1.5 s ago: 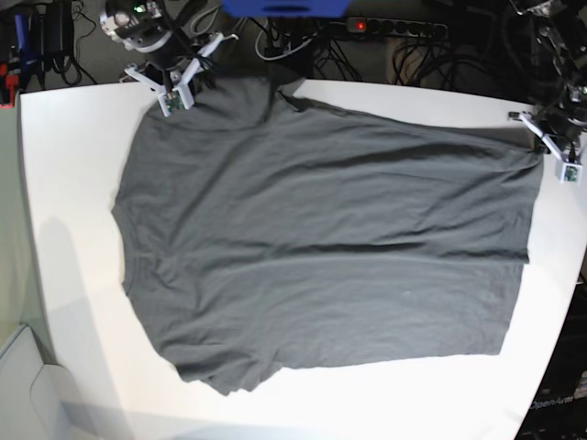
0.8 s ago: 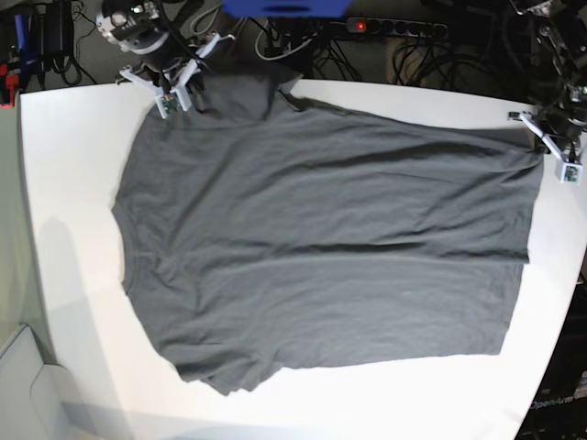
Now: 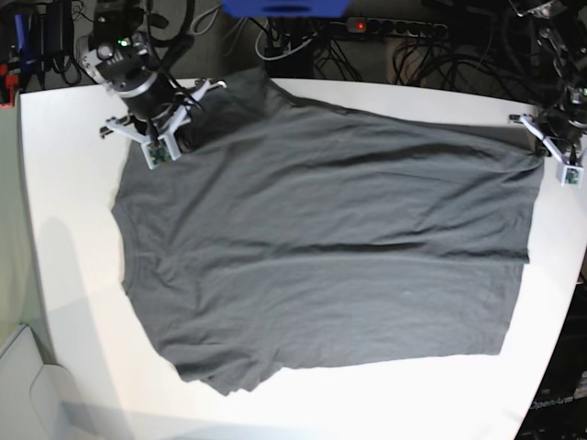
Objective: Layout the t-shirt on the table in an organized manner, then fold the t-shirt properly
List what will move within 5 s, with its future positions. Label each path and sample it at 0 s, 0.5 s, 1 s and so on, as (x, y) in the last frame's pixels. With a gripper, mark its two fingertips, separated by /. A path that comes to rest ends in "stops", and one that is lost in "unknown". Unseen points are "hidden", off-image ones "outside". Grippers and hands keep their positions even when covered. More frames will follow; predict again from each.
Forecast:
grey t-shirt: (310, 236) (311, 248) (311, 260) (312, 272) stops
robot's left gripper: (540, 153)/(538, 152) (541, 165)/(539, 165) (545, 192)/(543, 192) (531, 231)/(529, 230) (525, 249)/(523, 248) (526, 249)/(521, 248) (548, 227)/(505, 216) (559, 197)/(515, 190) (567, 204)/(521, 196) (565, 192)/(519, 183) (567, 186)/(522, 179)
robot's right gripper: (191, 146)/(189, 147) (175, 192)/(173, 193) (175, 214)/(173, 215) (174, 232)/(173, 233) (173, 244)/(172, 245) (182, 241)/(163, 249) (181, 217)/(158, 227) (182, 205)/(153, 219) (179, 199)/(163, 206) (173, 207)/(165, 211) (167, 270)/(166, 270)

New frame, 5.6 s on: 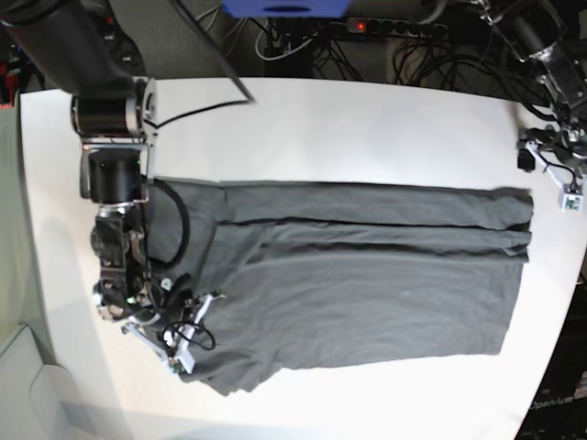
robot's left gripper: (573, 173)/(527, 167) (578, 182)/(532, 175) (550, 202)/(505, 199) (537, 207)/(493, 207) (543, 211)/(499, 211) (534, 222)/(491, 223) (522, 216)/(498, 217) (513, 215)/(511, 215) (517, 206)/(516, 206) stops
robot's right gripper: (201, 326)/(200, 326) (189, 297)/(163, 306) (154, 240)/(125, 253) (130, 195)/(100, 207) (127, 196)/(97, 207) (125, 197)/(95, 207) (111, 201)/(81, 210) (112, 201)/(81, 211) (126, 175)/(96, 190) (154, 183)/(123, 199) (167, 180)/(138, 196)

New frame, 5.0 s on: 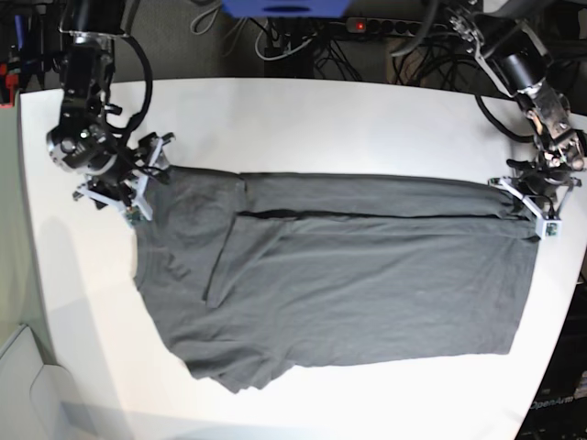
grey t-shirt: (323, 271) (325, 265) (325, 265) (327, 265) (337, 251) (352, 239) (358, 235) stops
robot's left gripper: (518, 206)/(516, 206) (518, 206)/(516, 206) (547, 204)/(546, 204) (555, 196)/(554, 196) (560, 188)/(559, 187) (542, 165)/(540, 165) (540, 167)/(539, 167) (540, 168)/(539, 168) (542, 174)/(540, 174) stops
robot's right gripper: (167, 180)/(138, 196) (166, 185)/(164, 186) (132, 206)/(131, 208) (96, 213)/(94, 214) (65, 210)/(64, 210) (102, 152)/(100, 153) (162, 175)/(132, 188) (196, 186)/(166, 201) (216, 177)/(188, 190) (228, 175)/(200, 189) (233, 165)/(212, 176)

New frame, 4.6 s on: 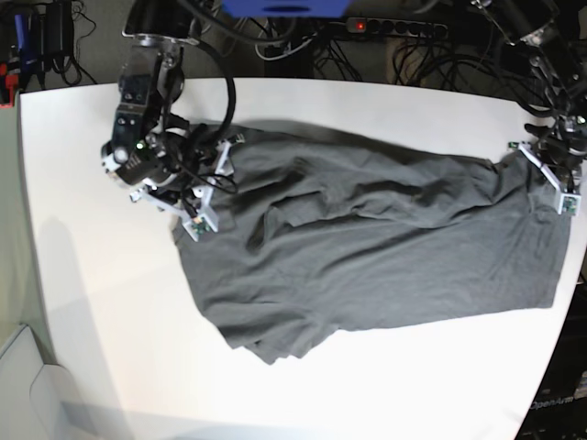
grey t-shirt: (358, 235) (358, 235) (355, 239) (348, 249) (341, 259) (339, 263) (338, 243) (337, 220) (335, 215) (333, 208) (332, 201)
robot's left gripper: (543, 178)/(541, 177) (541, 178)/(540, 177) (543, 179)/(541, 178) (552, 208)/(550, 208) (554, 203)/(552, 203) (553, 226)/(552, 226) (544, 168)/(543, 168) (537, 142)/(536, 141) (530, 131)/(528, 131) (536, 133)/(534, 133) (539, 132)/(537, 132)
robot's right gripper: (228, 175)/(200, 189) (226, 170)/(220, 173) (191, 195)/(189, 196) (151, 216)/(149, 217) (127, 222)/(125, 222) (124, 239)/(122, 239) (133, 180)/(131, 181) (149, 135)/(148, 136) (157, 113)/(155, 113) (150, 101)/(148, 102) (151, 90)/(149, 91)

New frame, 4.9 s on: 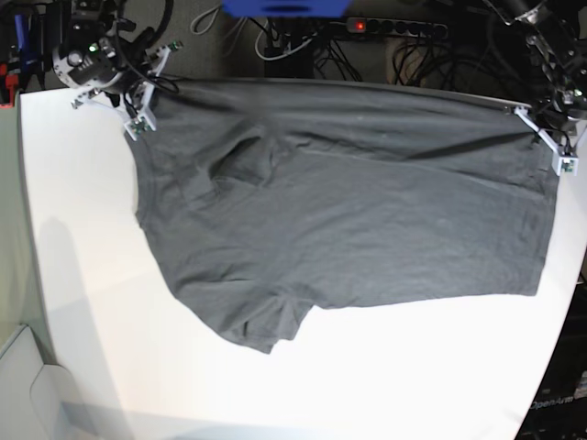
grey t-shirt: (332, 202) (332, 199) (332, 197) (324, 194) (321, 193) stops
robot's left gripper: (539, 133)/(538, 133) (539, 121)/(537, 121) (552, 122)/(523, 119) (571, 145)/(537, 141) (579, 175)/(545, 174) (575, 228)/(543, 232) (573, 253)/(541, 256) (568, 245)/(536, 248) (567, 241)/(535, 244) (561, 240)/(530, 243) (540, 274)/(512, 280)
robot's right gripper: (151, 90)/(149, 91) (156, 85)/(141, 93) (152, 82)/(135, 91) (127, 84)/(110, 93) (95, 109)/(77, 116) (162, 236)/(134, 251) (194, 290)/(167, 298) (190, 291)/(164, 297) (188, 279)/(171, 282) (163, 276)/(162, 276) (155, 266)/(154, 266)

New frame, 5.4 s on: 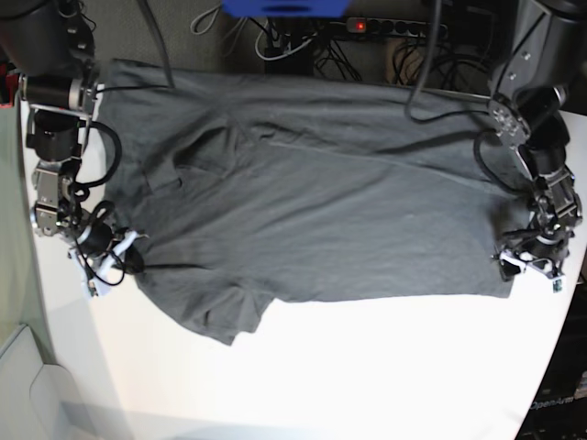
grey t-shirt: (312, 192) (312, 192) (312, 192) (309, 192) (307, 186) (305, 179) (307, 169) (308, 159) (307, 150) (305, 143) (302, 140)
robot's left gripper: (532, 270)/(505, 278) (519, 273)/(492, 282) (508, 271)/(498, 275) (504, 276)/(502, 277) (510, 272)/(508, 273) (517, 262)/(516, 263) (527, 247)/(526, 247) (529, 238)/(527, 238) (536, 229)/(534, 230) (530, 200)/(529, 201) (522, 181)/(521, 182)
robot's right gripper: (142, 263)/(140, 263) (142, 260)/(141, 260) (142, 260)/(141, 260) (140, 260)/(139, 260) (129, 254)/(128, 254) (125, 254)/(124, 254) (125, 223)/(123, 224) (135, 190)/(133, 190) (117, 182)/(115, 183) (129, 143)/(128, 143) (137, 128)/(136, 129)

